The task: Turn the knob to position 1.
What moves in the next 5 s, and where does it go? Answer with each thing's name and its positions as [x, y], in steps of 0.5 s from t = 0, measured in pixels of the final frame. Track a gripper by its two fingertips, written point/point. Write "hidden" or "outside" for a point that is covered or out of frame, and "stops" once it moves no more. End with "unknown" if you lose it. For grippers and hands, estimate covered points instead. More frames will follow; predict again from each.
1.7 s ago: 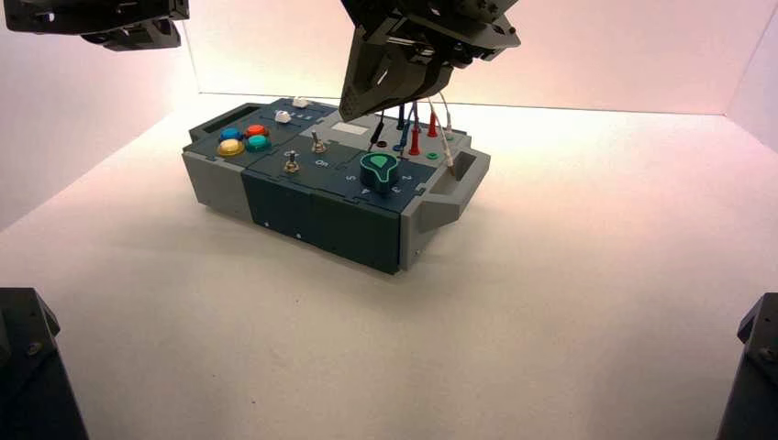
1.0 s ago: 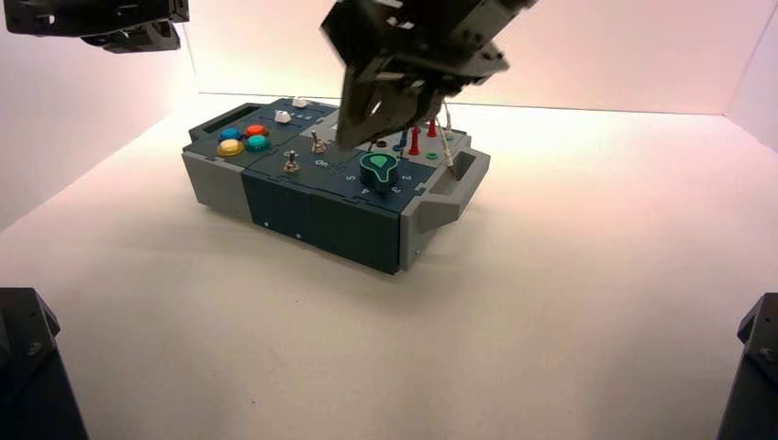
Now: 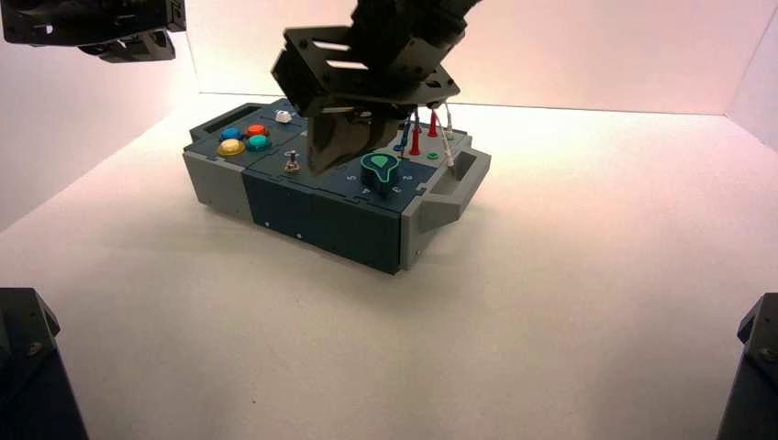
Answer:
robot's right gripper: [311, 167]/[311, 167] [342, 158]/[343, 158] [350, 169]/[350, 169] [369, 155]/[369, 155] [367, 169]/[367, 169] [358, 176]/[358, 176] [370, 174]/[370, 174] [382, 177]/[382, 176] [389, 176]/[390, 176] [401, 168]/[401, 168] [402, 165]/[402, 165]

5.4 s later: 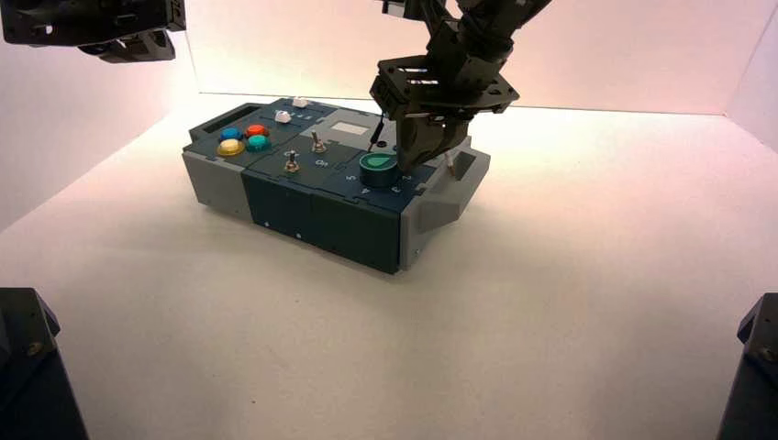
robot's right gripper: [404, 165]/[404, 165] [407, 163]/[408, 163] [409, 162]/[410, 162] [406, 156]/[406, 156] [404, 152]/[405, 152] [411, 156]/[412, 156] [410, 164]/[410, 164] [408, 160]/[408, 160] [411, 159]/[411, 159] [408, 159]/[408, 159] [429, 159]/[429, 159]

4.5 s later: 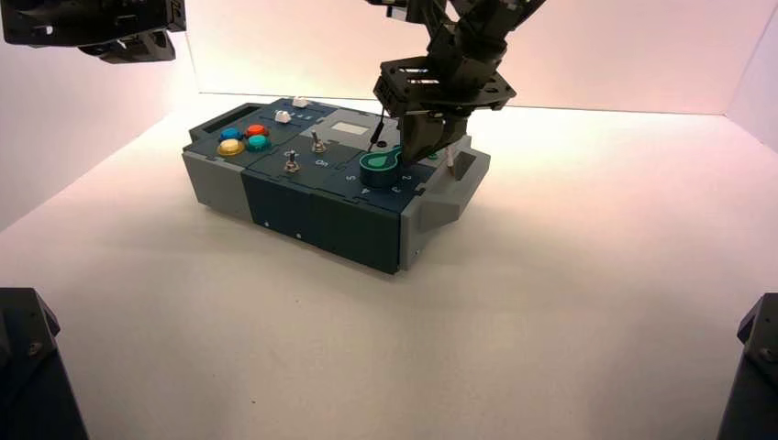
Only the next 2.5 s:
robot's right gripper: [408, 159]/[408, 159] [429, 159]/[429, 159] [450, 120]/[450, 120] [474, 63]/[474, 63] [522, 34]/[522, 34] [547, 45]/[547, 45]

